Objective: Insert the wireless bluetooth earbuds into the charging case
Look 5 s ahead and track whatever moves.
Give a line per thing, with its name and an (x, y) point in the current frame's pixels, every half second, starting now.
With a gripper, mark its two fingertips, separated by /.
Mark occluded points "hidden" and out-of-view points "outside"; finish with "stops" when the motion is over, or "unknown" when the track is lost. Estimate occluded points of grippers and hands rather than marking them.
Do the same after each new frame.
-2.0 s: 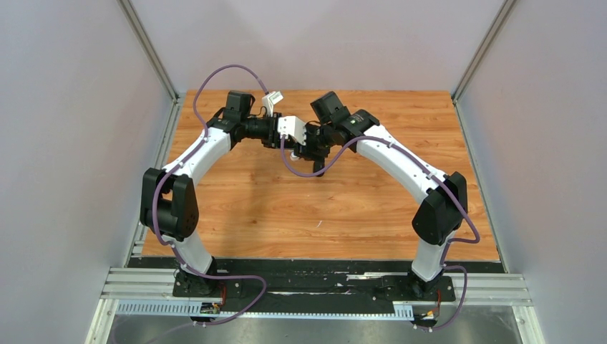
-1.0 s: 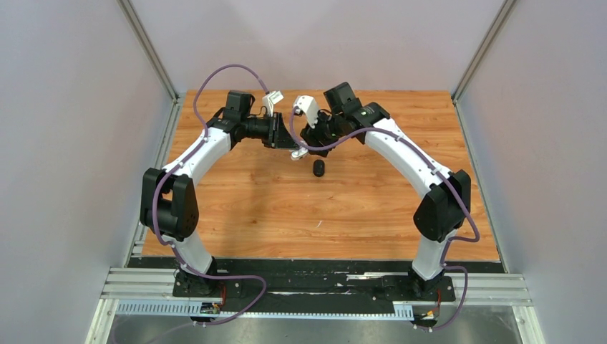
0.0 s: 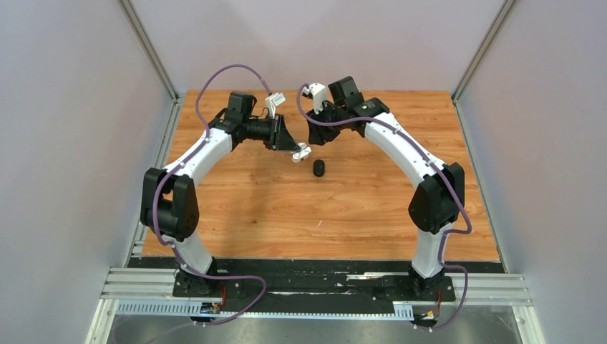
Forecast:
white charging case: (302, 152) (302, 153) (301, 153) (301, 154) (302, 158) (303, 163) (302, 165) (301, 166) (300, 165) stops
robot's left gripper: (298, 148)/(300, 149) (299, 149)/(301, 149) (299, 148)/(301, 149) (299, 149)/(300, 149) (300, 153)/(301, 154) (302, 157)/(303, 159) (302, 159)/(303, 161) (303, 159)/(303, 161) (302, 159)/(303, 161) (302, 155)/(303, 157) (302, 154)/(304, 155)
robot's right gripper: (310, 142)/(314, 138) (310, 144)/(315, 139) (309, 150)/(314, 145) (311, 155)/(315, 148) (315, 163)/(315, 154) (315, 164)/(311, 156) (312, 165)/(309, 158) (313, 168)/(309, 162) (311, 167)/(308, 163) (309, 163)/(308, 159) (307, 159)/(308, 156)

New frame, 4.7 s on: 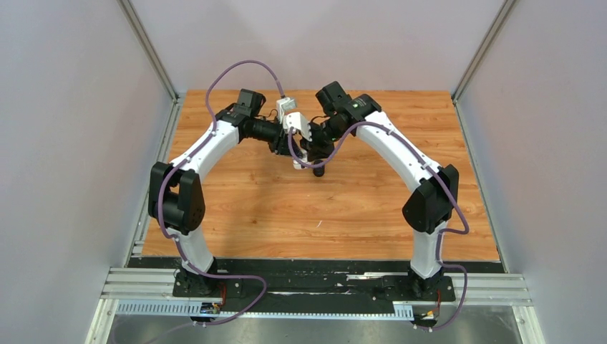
robot's right gripper: (308, 160)/(308, 157) (307, 158)/(309, 156) (303, 151)/(308, 147) (312, 158)/(318, 149) (310, 166)/(315, 154) (310, 162)/(313, 157) (318, 157)/(321, 148) (313, 163)/(314, 152) (312, 164)/(312, 155) stops

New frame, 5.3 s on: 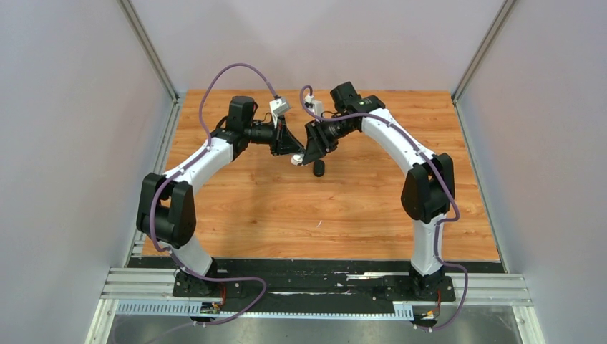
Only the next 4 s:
white charging case: (299, 158) (302, 158) (306, 146) (305, 133) (303, 132) (305, 136) (310, 140) (329, 159) (342, 176)
robot's left gripper: (304, 149)/(305, 150) (305, 148)/(305, 150) (307, 136)/(307, 137) (306, 123)/(307, 124) (303, 122)/(305, 124) (308, 127)/(310, 128) (312, 128)/(311, 129) (292, 132)/(301, 133) (272, 147)/(290, 150)
robot's right gripper: (304, 162)/(309, 159) (307, 157)/(312, 149) (314, 149)/(317, 138) (308, 141)/(309, 138) (307, 138)/(308, 138) (310, 144)/(310, 144) (314, 145)/(314, 146) (336, 172)/(338, 173) (350, 158)/(372, 158)

